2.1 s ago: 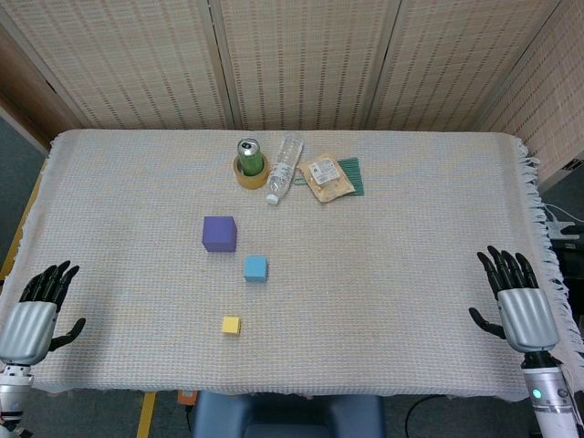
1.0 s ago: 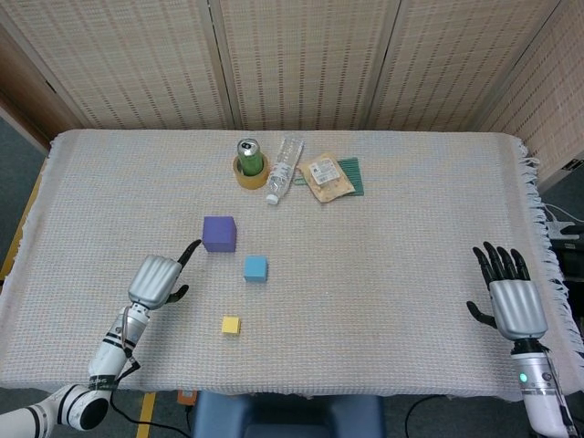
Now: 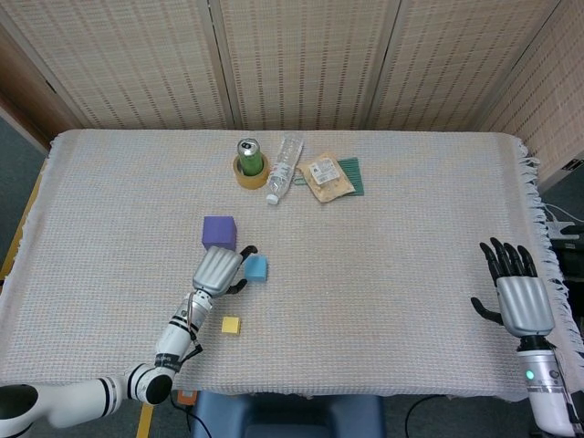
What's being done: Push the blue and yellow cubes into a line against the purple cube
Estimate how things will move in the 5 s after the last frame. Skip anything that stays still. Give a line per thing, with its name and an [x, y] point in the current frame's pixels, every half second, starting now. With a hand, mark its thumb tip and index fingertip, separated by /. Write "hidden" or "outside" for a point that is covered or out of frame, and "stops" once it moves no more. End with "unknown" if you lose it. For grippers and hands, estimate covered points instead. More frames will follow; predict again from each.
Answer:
blue cube: [255, 268] [255, 268] [255, 268] [239, 270] [217, 266] [217, 265] [221, 265] stops
left hand: [245, 280]/[256, 252] [247, 280]/[258, 253] [251, 278]/[258, 255] [235, 280]/[242, 256] [213, 276]/[219, 253] [213, 275]/[219, 251] [216, 275]/[224, 248] [217, 285]/[228, 259] [219, 301]/[232, 277] [218, 300]/[231, 276] [214, 295]/[227, 272]

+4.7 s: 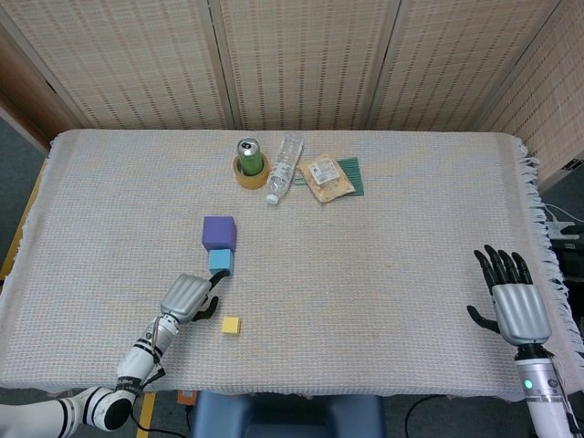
yellow cube: [231, 326] [231, 326] [231, 326] [231, 326] [231, 326] [231, 326] [230, 325] [222, 314] [212, 292] [217, 287] [219, 286]
left hand: [216, 297]/[229, 273] [213, 294]/[226, 271] [212, 294]/[224, 271] [215, 307]/[226, 279] [217, 327]/[229, 295] [222, 335]/[233, 308] [227, 335]/[236, 314] [221, 321]/[229, 304] [211, 299]/[218, 282] [216, 295]/[223, 278] [217, 293]/[225, 276]
right hand: [468, 307]/[474, 251] [469, 306]/[475, 250] [468, 306]/[474, 251] [463, 308]/[469, 254] [459, 314]/[462, 259] [459, 318]/[461, 262] [460, 318]/[463, 262] [461, 316]/[465, 260] [463, 313]/[467, 258] stops

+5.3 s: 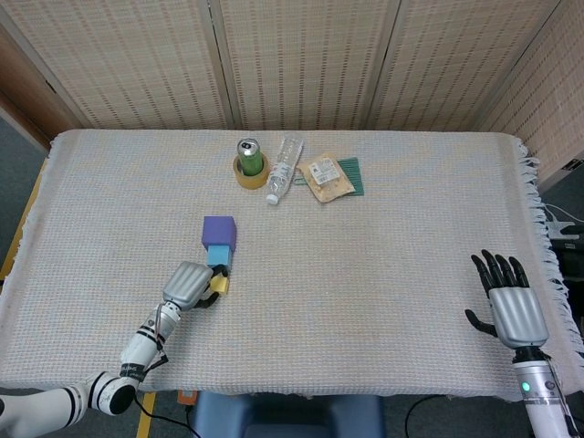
left hand: [217, 293]/[226, 276] [217, 308]/[227, 288] [214, 317]/[226, 294] [208, 320]/[219, 297] [205, 321]/[217, 297] [208, 322]/[220, 295] [210, 322]/[223, 293] [210, 319]/[222, 287] [209, 317]/[222, 286] [198, 322]/[210, 288] [147, 324]/[154, 284]

